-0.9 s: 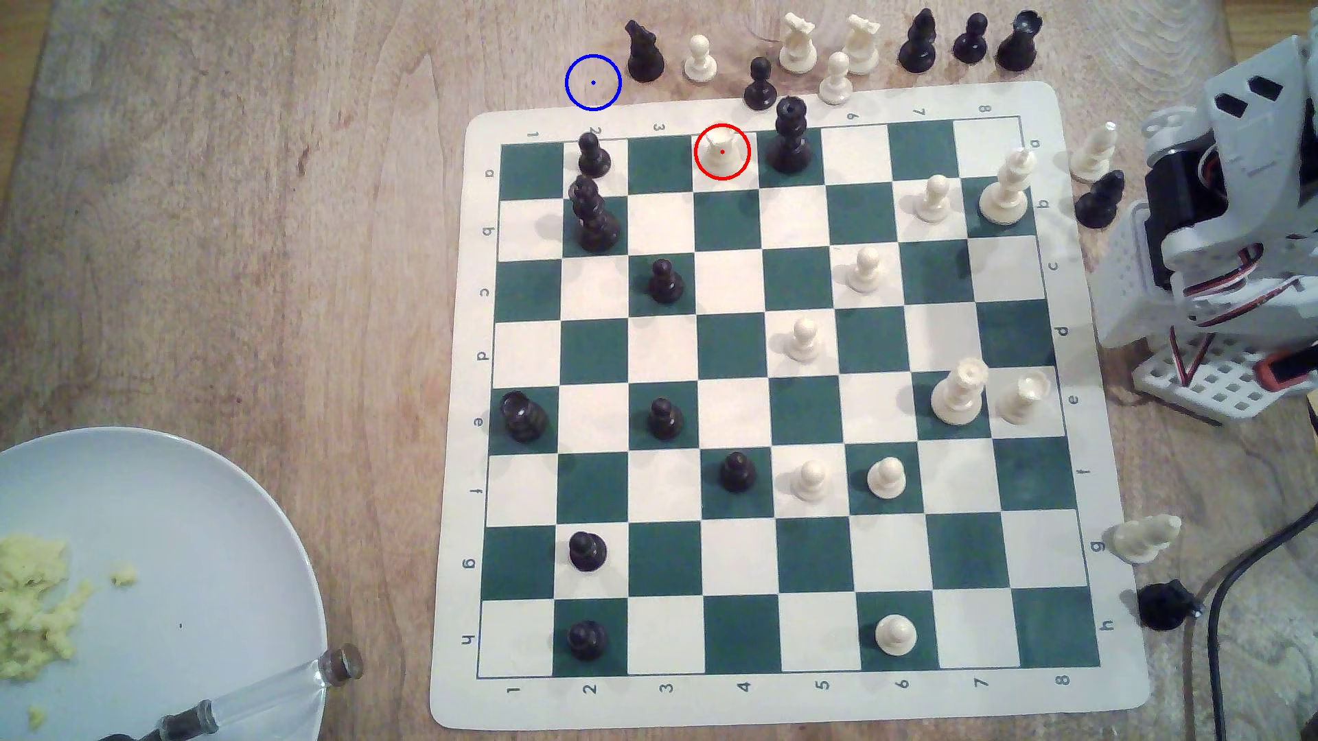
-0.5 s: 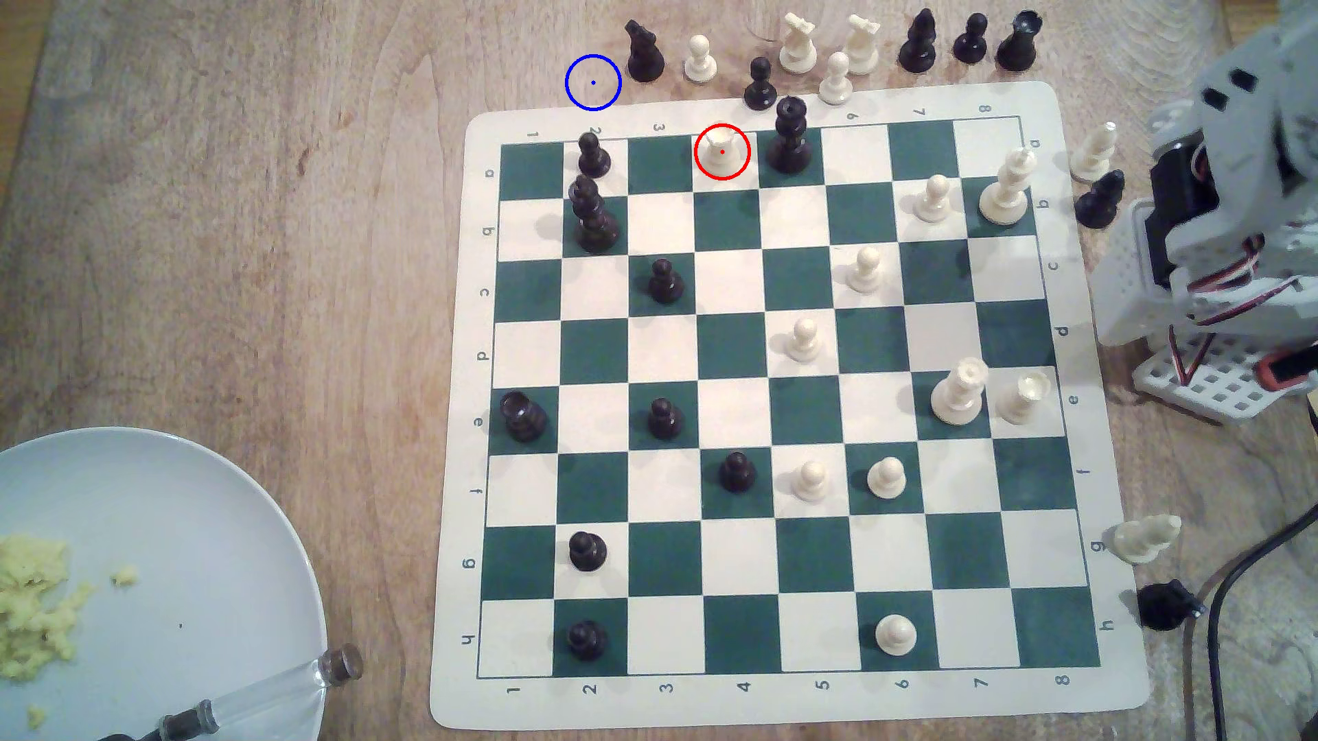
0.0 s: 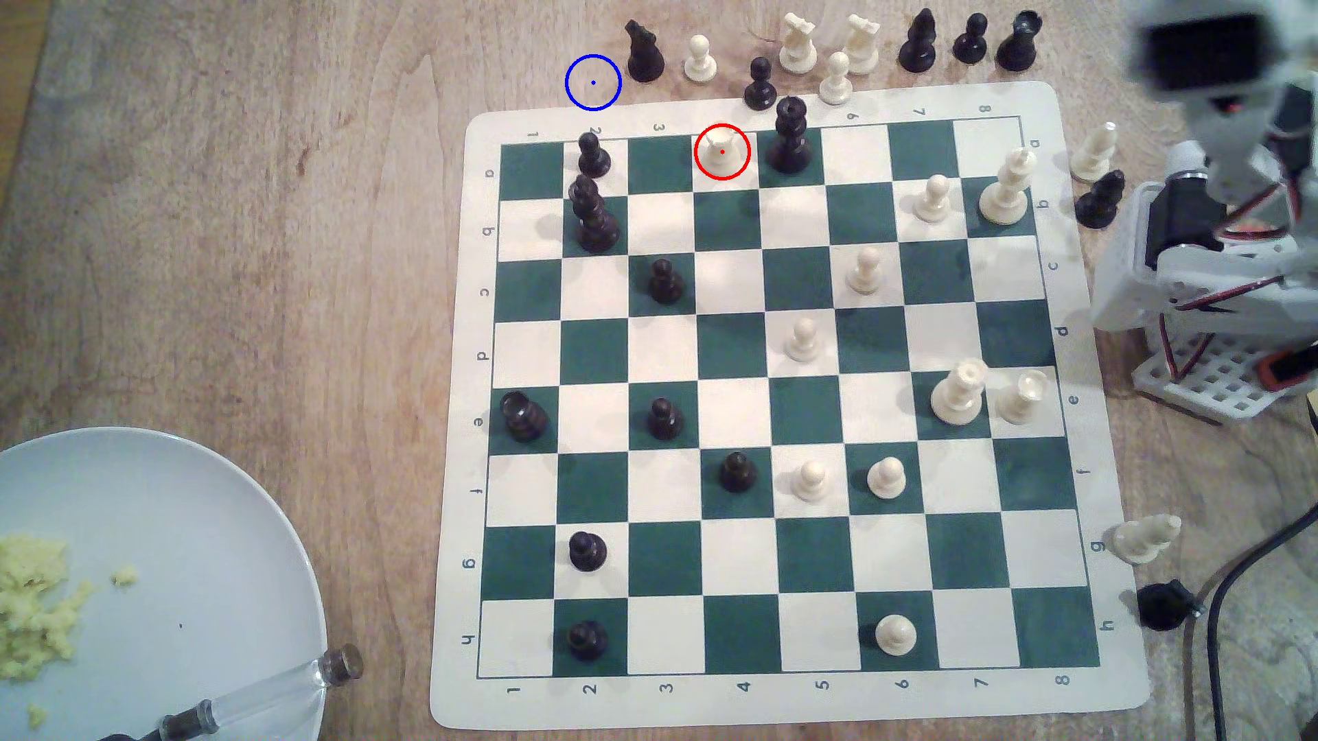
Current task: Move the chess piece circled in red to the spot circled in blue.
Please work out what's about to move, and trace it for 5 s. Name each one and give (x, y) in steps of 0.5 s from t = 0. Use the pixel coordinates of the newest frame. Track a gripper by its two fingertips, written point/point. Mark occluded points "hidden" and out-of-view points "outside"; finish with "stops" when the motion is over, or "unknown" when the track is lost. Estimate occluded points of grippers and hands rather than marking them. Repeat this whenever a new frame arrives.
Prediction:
gripper: outside outside (735, 16)/(735, 13) (706, 82)/(716, 61) (715, 122)/(728, 93) (706, 148)/(719, 120) (708, 168)/(719, 141) stops

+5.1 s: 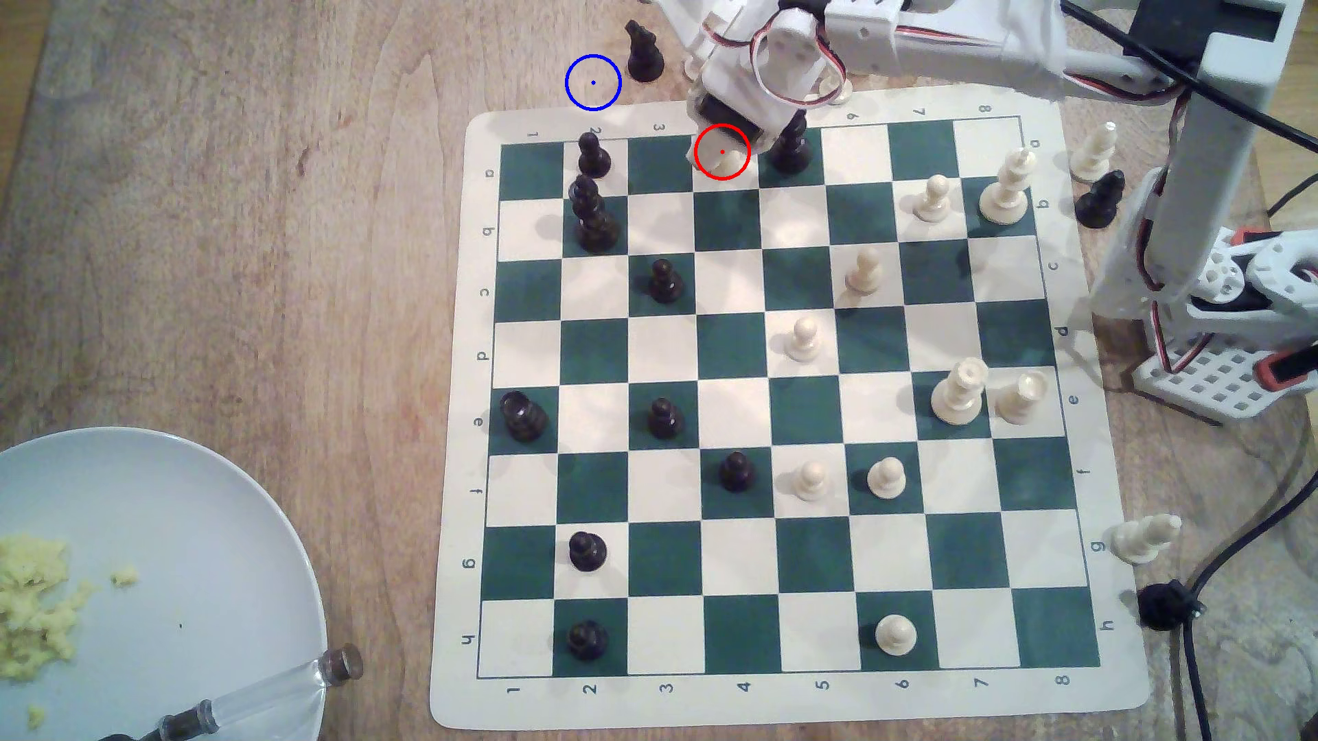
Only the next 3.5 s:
white chess piece: (721, 148) (721, 148) (716, 142) (686, 113) (624, 91) (599, 83) stops
gripper: (704, 163)/(715, 137) (706, 170)/(715, 147) (702, 167)/(707, 154) (643, 103)/(649, 89) (588, 90)/(595, 78) (590, 86)/(597, 74) (592, 93)/(598, 81) (591, 94)/(610, 58)

